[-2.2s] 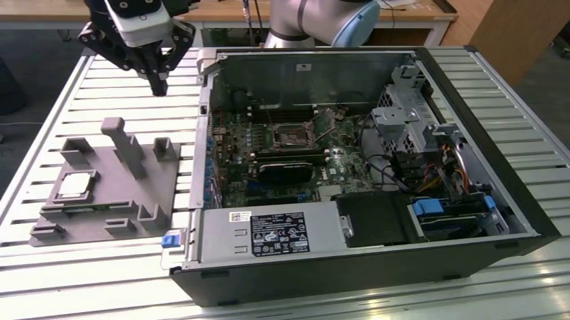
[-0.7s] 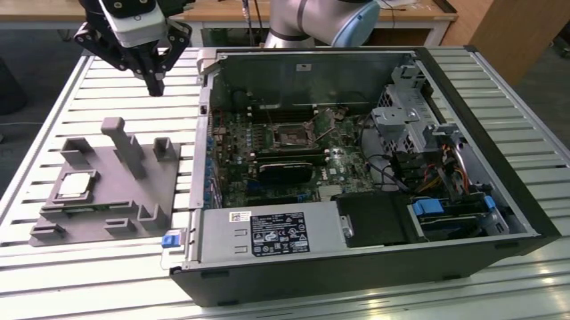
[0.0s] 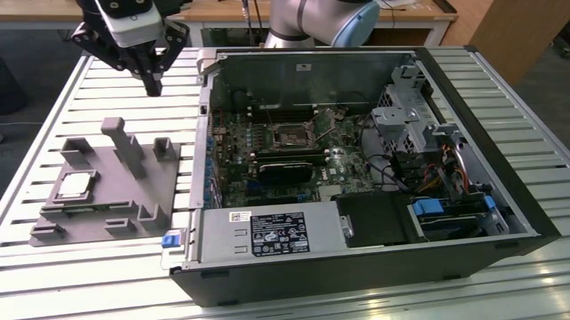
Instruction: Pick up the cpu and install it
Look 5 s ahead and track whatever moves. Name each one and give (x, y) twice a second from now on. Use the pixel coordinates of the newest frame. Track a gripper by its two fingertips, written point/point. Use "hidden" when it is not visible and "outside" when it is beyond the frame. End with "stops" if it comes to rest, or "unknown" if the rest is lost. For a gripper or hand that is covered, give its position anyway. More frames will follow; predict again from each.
gripper: (159, 99)/(159, 99) (158, 99)/(157, 99) (155, 99)/(155, 99) (148, 99)/(148, 99) (142, 100)/(142, 100) (138, 100)/(137, 100) (134, 100)/(133, 100) (130, 100)/(130, 100) (127, 100)/(126, 100) (124, 100)/(123, 100) (121, 101)/(120, 101)

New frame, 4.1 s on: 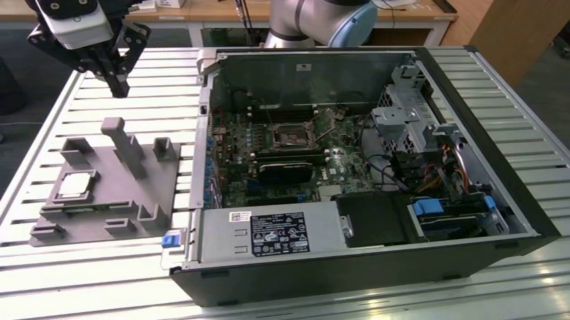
gripper: (126, 100)/(126, 100) (123, 101)/(123, 101) (120, 101)/(120, 101) (117, 101)/(117, 101) (115, 101)/(114, 101) (112, 101)/(111, 101) (109, 101)/(109, 101) (106, 101)/(106, 101) (103, 102)/(102, 102) (100, 102)/(99, 102) (97, 102)/(97, 102)

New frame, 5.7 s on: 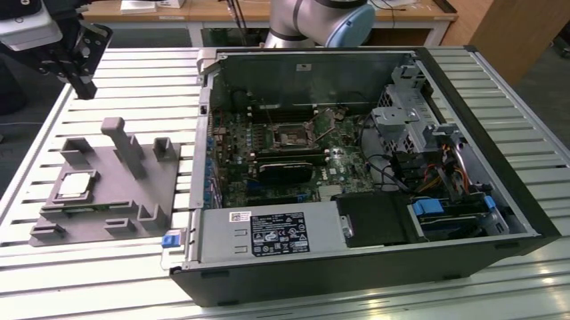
gripper: (93, 102)/(93, 102) (90, 102)/(90, 102) (85, 102)/(84, 102) (73, 105)/(73, 105) (59, 107)/(58, 107) (41, 108)/(40, 108) (23, 109)/(22, 109) (10, 109)/(10, 109) stops

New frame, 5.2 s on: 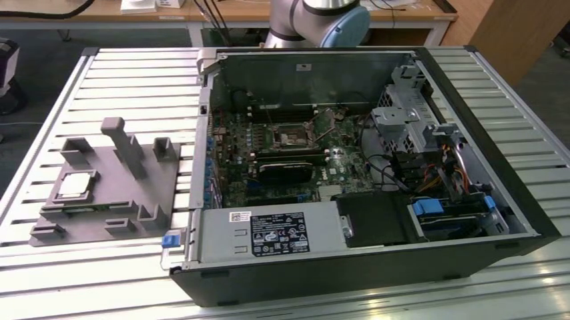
gripper: (13, 115)/(13, 115) (17, 120)/(17, 120) (21, 126)/(20, 126) (33, 130)/(14, 130) (42, 132)/(9, 133) (49, 133)/(5, 135) (54, 136)/(6, 138) (59, 142)/(12, 144) (64, 147)/(17, 151) (67, 150)/(20, 154) (69, 154)/(24, 158)

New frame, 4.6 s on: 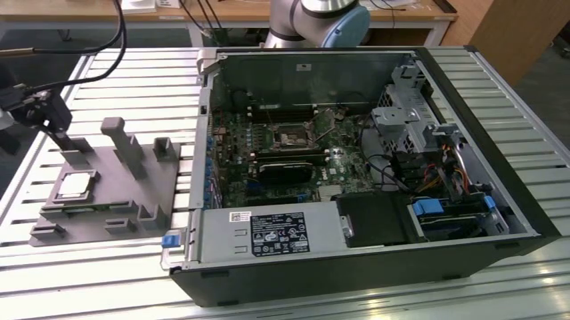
gripper: (67, 151)/(21, 155) (70, 155)/(25, 159) (73, 158)/(28, 162) (76, 162)/(32, 166) (78, 165)/(35, 169) (80, 168)/(38, 172) (83, 171)/(41, 175) (85, 174)/(44, 178) (87, 176)/(47, 180) (89, 178)/(49, 182) (91, 180)/(51, 184)

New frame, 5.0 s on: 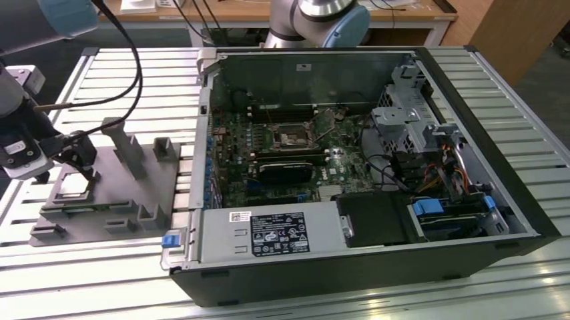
gripper: (91, 180)/(51, 184) (93, 182)/(53, 186) (94, 183)/(55, 187) (96, 185)/(57, 189) (96, 186)/(58, 190) (95, 187)/(61, 190) stops

